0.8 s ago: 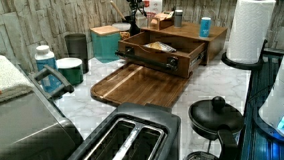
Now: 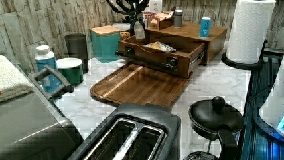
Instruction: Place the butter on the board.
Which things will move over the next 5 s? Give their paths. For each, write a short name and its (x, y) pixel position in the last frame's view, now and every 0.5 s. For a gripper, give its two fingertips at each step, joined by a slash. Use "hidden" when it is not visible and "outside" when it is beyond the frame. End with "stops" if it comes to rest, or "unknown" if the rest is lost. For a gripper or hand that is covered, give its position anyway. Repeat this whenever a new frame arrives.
stick of butter: (139, 30) (143, 48) (147, 66) (148, 80) (142, 79) (148, 90) (153, 93) (158, 94) stops
black two-finger gripper: (134, 30)/(145, 28) (138, 47)/(149, 46) (142, 65)/(153, 64) (142, 79)/(154, 78) (136, 78)/(147, 78) (143, 90)/(154, 89) (145, 95)/(159, 94) (145, 97)/(169, 94) (143, 93)/(170, 90) (140, 88)/(167, 85) (139, 87)/(166, 84)

